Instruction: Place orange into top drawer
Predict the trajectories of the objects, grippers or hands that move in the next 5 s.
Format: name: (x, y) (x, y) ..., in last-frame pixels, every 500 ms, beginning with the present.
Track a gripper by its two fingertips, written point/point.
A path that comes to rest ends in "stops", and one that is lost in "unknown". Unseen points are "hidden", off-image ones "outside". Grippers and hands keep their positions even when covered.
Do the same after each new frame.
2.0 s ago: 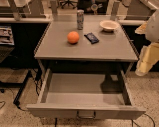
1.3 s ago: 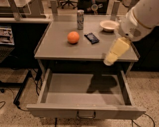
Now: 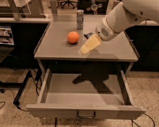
robot gripper with yellow fingers: (81, 53)/(97, 30) (74, 50)/(90, 29) (72, 44)/(85, 25) (72, 42)/(85, 24) (73, 40)/(85, 23) (70, 39)/(82, 24) (67, 40)/(79, 26) (65, 41)/(76, 28) (65, 41)/(75, 31) (66, 41)/(74, 31) (66, 40)/(73, 32)

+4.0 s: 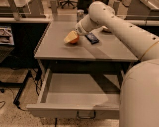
orange: (73, 37) (73, 37) (73, 37) (74, 36) (75, 33) (77, 39) (76, 49) (78, 54) (78, 56) (80, 62) (84, 71)
robot gripper with yellow fingers: (65, 41)/(75, 31) (66, 41)/(74, 31) (66, 40)/(73, 32) (67, 38)/(73, 30) (68, 35)/(75, 27) (69, 42)/(77, 33) (68, 52)/(77, 41) (69, 58)/(80, 46) (69, 60)/(80, 47) (72, 66)/(83, 55) (76, 74)/(87, 64)

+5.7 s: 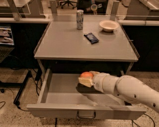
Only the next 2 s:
orange: (87, 78) (87, 81) stops
robot gripper with yellow fingers: (79, 80)/(89, 72) (81, 82)/(89, 75) stops

